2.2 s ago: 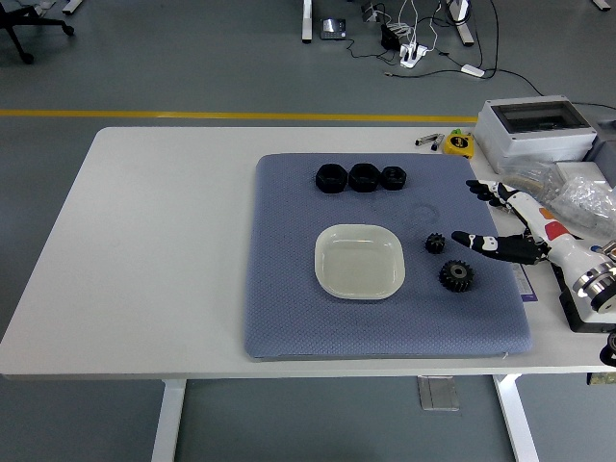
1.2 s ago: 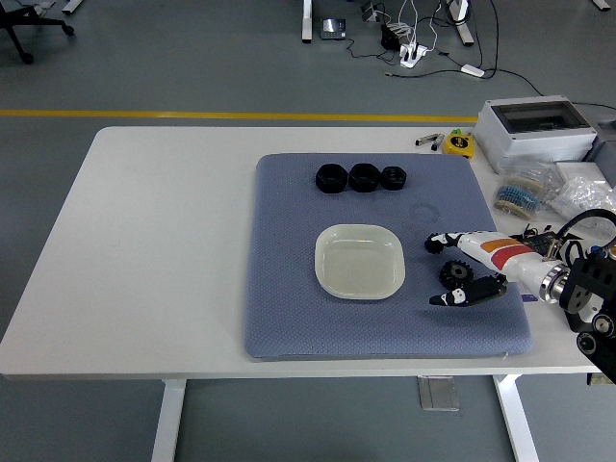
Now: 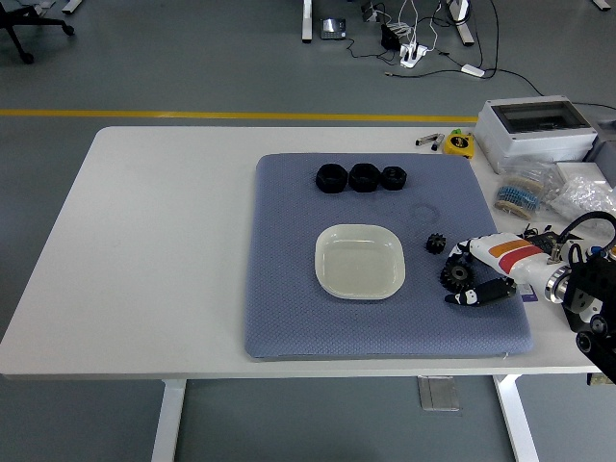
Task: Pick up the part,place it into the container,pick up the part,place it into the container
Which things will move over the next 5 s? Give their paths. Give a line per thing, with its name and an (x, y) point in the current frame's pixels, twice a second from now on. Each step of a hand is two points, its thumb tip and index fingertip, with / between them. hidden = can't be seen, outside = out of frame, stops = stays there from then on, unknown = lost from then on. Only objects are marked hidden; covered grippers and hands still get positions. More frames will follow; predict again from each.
large black gear: (456, 276) (460, 277) (458, 275) (434, 264) (388, 249) (360, 257) (352, 270) stops
white five-fingered robot hand: (446, 298)/(449, 259) (448, 290)/(453, 262) (446, 285)/(452, 261) (423, 276)/(428, 251) (378, 264)/(379, 235) (360, 273)/(352, 237) (365, 276)/(348, 227) (390, 253)/(382, 197) (425, 259)/(427, 219) (428, 259)/(438, 229) (423, 258)/(436, 235)

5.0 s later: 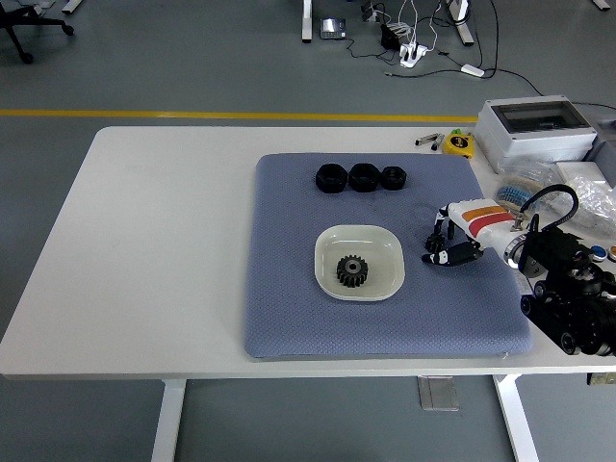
white five-fingered robot hand: (423, 258)/(436, 235) (421, 250)/(438, 237) (421, 252)/(444, 240) (420, 255)/(445, 242) (421, 257)/(444, 240) (426, 255)/(447, 238) (429, 251)/(449, 238) (429, 256)/(444, 239) (430, 258)/(441, 239) (430, 257)/(439, 238) (427, 255)/(433, 236)

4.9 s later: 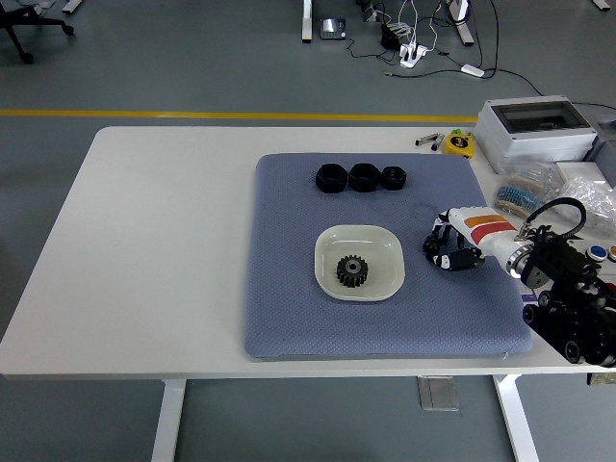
small black gear: (432, 246) (433, 244) (423, 232) (423, 224) (423, 223) (423, 223) (423, 224) (425, 225) (425, 226) (425, 224) (431, 224)
white five-fingered robot hand: (426, 256)/(433, 237) (428, 253)/(432, 234) (424, 244)/(427, 223) (420, 239)/(421, 210) (415, 237)/(415, 199) (417, 240)/(420, 205) (417, 240)/(422, 214) (417, 236)/(423, 216) (419, 234)/(426, 214) (420, 233)/(427, 207) (424, 231)/(431, 206)
human hand with ring and bracelet: outside outside outside outside outside outside (177, 59)/(186, 67) (235, 69)/(244, 81) (322, 122)/(329, 133) (401, 198)/(408, 203) (427, 217)/(434, 215)

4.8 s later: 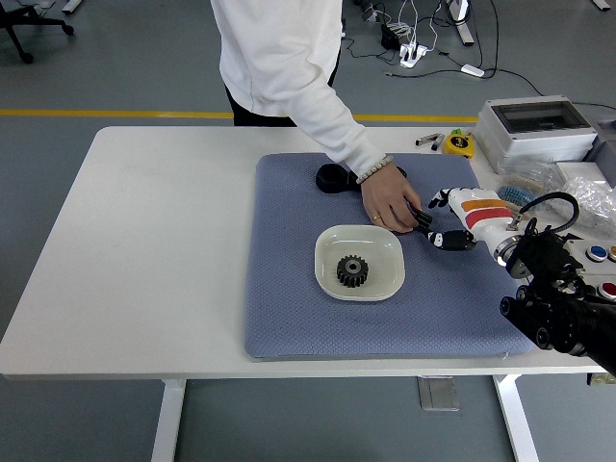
small black gear: (423, 220) (445, 230) (447, 234) (447, 236) (447, 238) (444, 241) (438, 244) (434, 238) (408, 225) (359, 237) (336, 268)
white five-fingered robot hand: (421, 230)/(429, 206) (428, 232)/(433, 205) (428, 235)/(433, 208) (433, 241)/(439, 221) (436, 245)/(443, 229) (434, 249)/(442, 232) (427, 250)/(436, 234) (420, 241)/(432, 226) (395, 229)/(406, 214) (346, 244)/(355, 226) (332, 269)/(337, 242)
human hand with ring and bracelet: (416, 217)/(422, 211) (444, 218)/(452, 222) (357, 162)/(367, 169) (227, 81)/(228, 89) (124, 29)/(120, 37) (88, 25)/(84, 31) outside outside outside outside outside

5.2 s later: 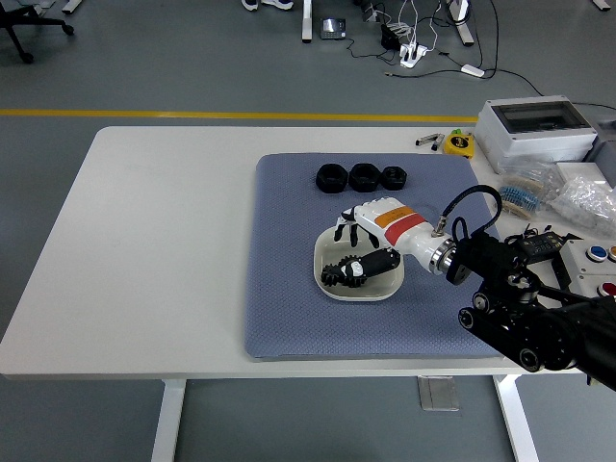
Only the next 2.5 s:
white five-fingered robot hand: (334, 270)/(336, 240) (358, 233)/(368, 203) (432, 210)/(442, 200) (494, 207)/(494, 217) (511, 201)/(502, 209) (535, 182)/(519, 192)

